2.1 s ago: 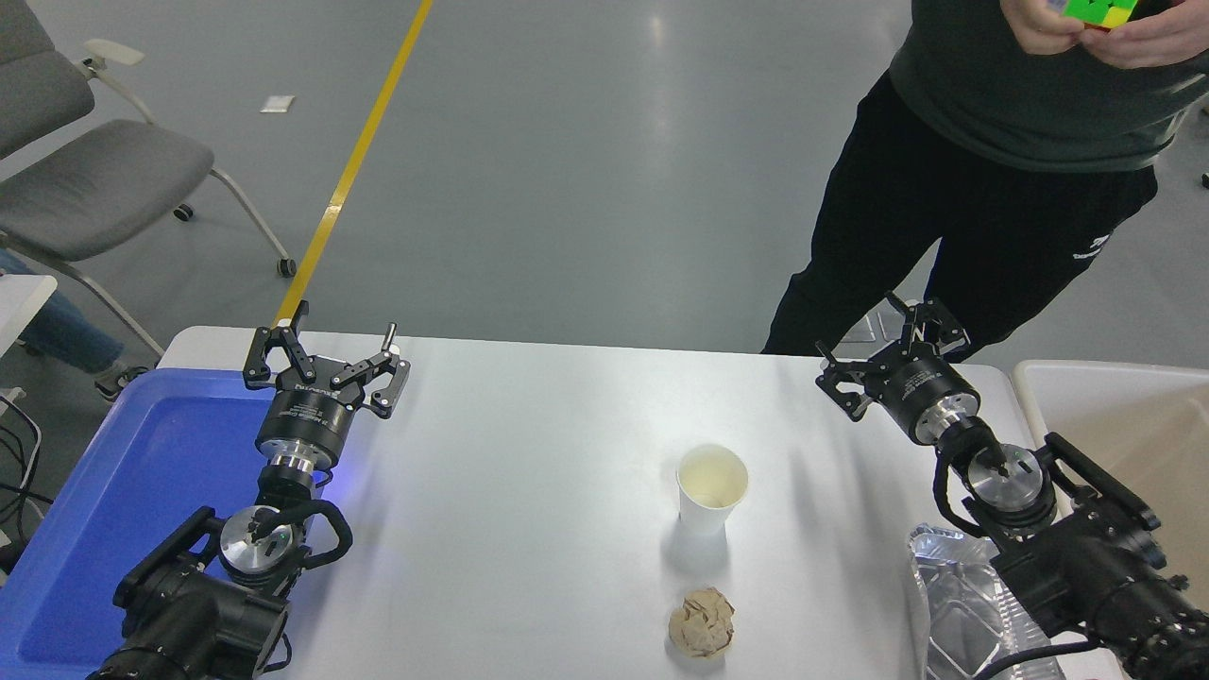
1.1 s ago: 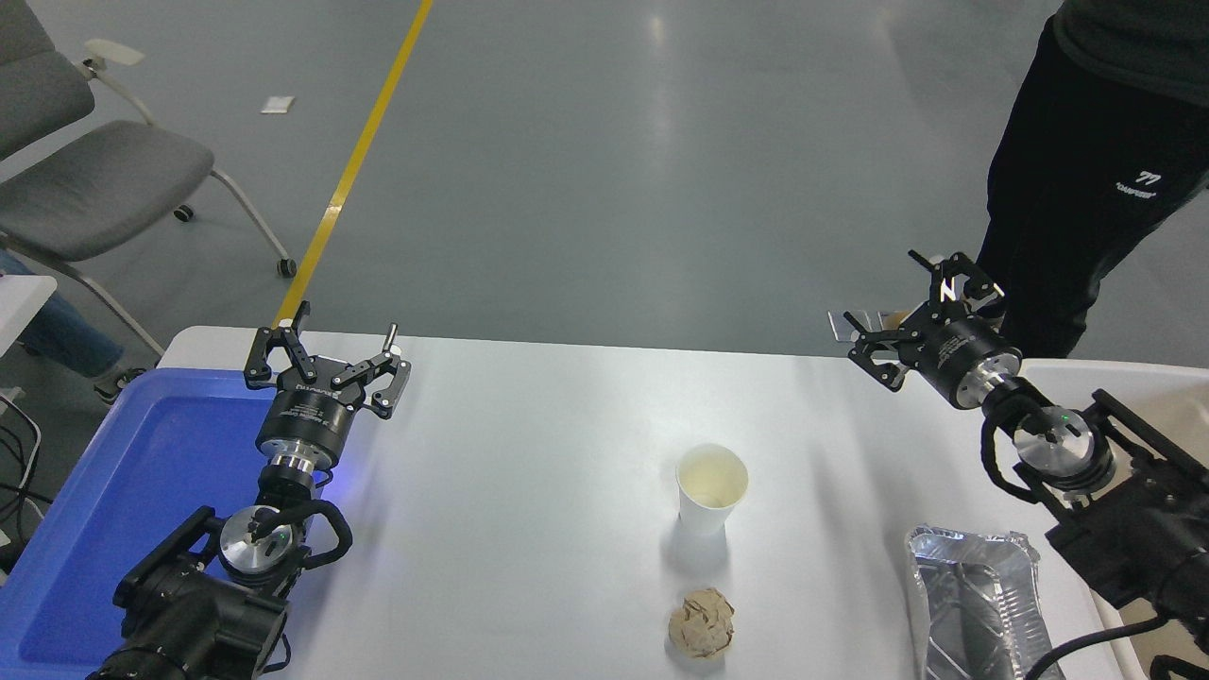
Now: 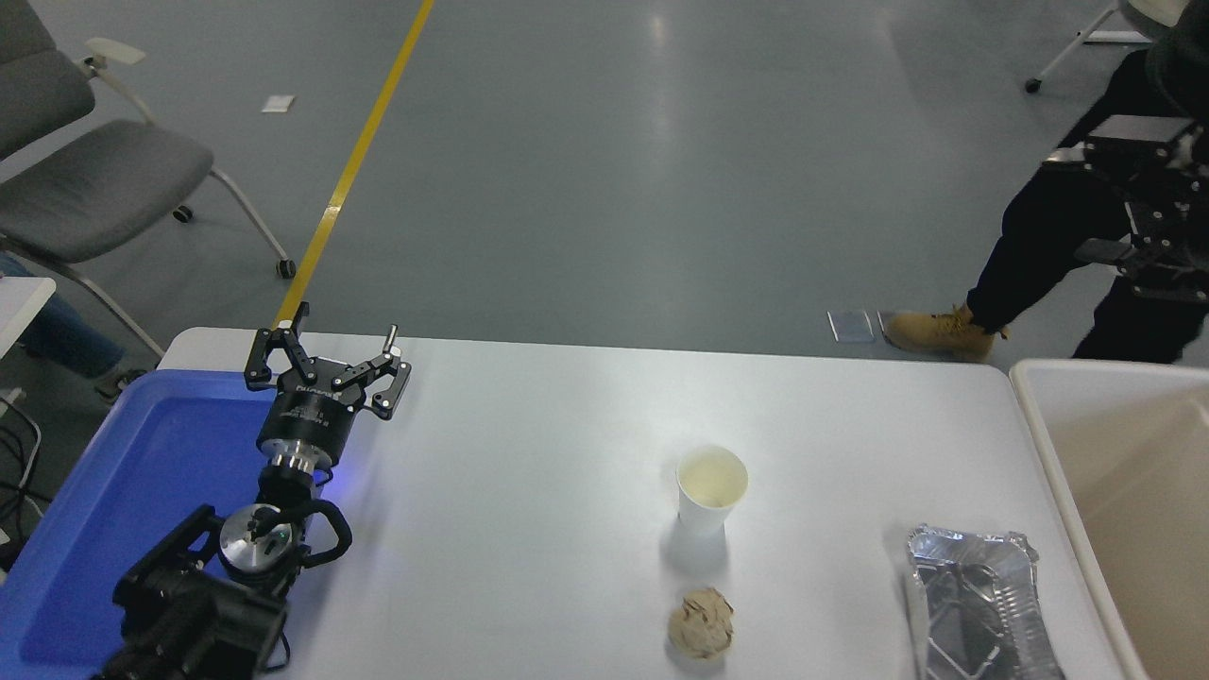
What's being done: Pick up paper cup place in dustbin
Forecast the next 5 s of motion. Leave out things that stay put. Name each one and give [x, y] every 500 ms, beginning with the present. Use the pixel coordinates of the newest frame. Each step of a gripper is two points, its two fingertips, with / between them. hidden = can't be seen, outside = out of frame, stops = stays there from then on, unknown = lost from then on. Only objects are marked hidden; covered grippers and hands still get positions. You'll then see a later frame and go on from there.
white paper cup: [710, 491] [710, 491] [710, 491] [710, 491] [710, 491] [710, 491] [710, 491] [710, 491] [710, 491] [718, 491] [739, 487]
robot's right gripper: [1057, 167]/[1087, 250] [978, 209]/[1062, 248] [879, 267]/[985, 263] [796, 348]/[906, 334] [767, 354]/[884, 354] [772, 363]/[877, 346] [757, 396]/[843, 384] [742, 447]/[820, 439] [743, 472]/[818, 467] [753, 488]/[807, 486] [779, 488]/[779, 488]

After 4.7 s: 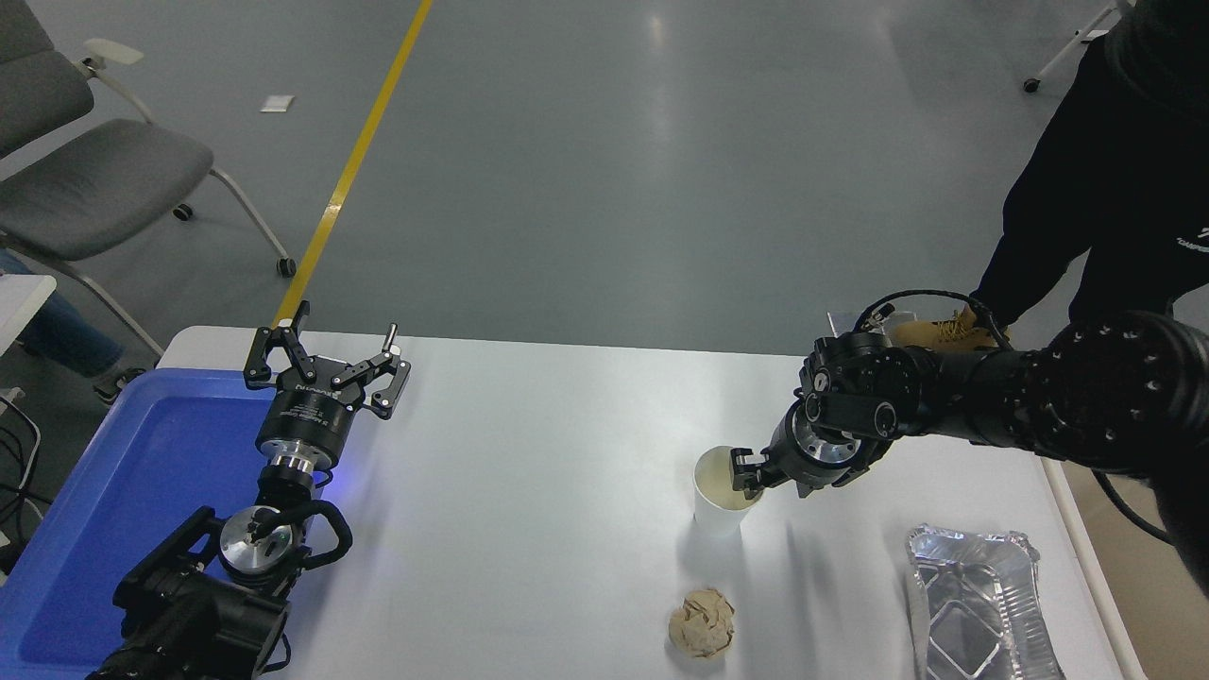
white paper cup: [723, 491] [750, 484] [755, 448] [772, 403] [846, 311] [969, 173] [1077, 51] hidden hidden hidden [1194, 495]
robot's right gripper: [765, 489]/[792, 488] [780, 484]/[780, 484] [779, 466]/[779, 466] [800, 404]/[800, 404] [880, 313]/[880, 313] [1015, 168]/[1015, 168] outside outside outside outside outside/[1176, 545]

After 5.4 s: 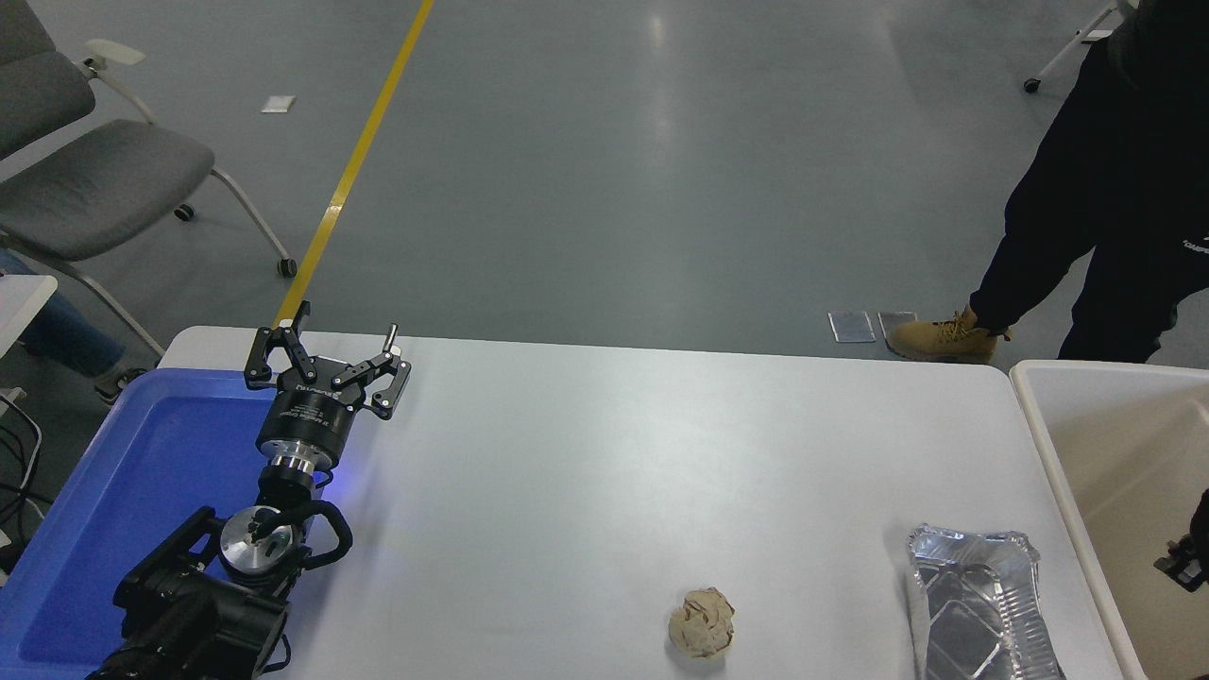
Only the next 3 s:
robot's right gripper: outside/[1181, 553] [1206, 341]/[1164, 411] [1104, 184]/[1117, 264] [967, 163]/[1029, 219] [833, 239]/[922, 251] [752, 379]/[847, 364] [799, 403]/[902, 393]

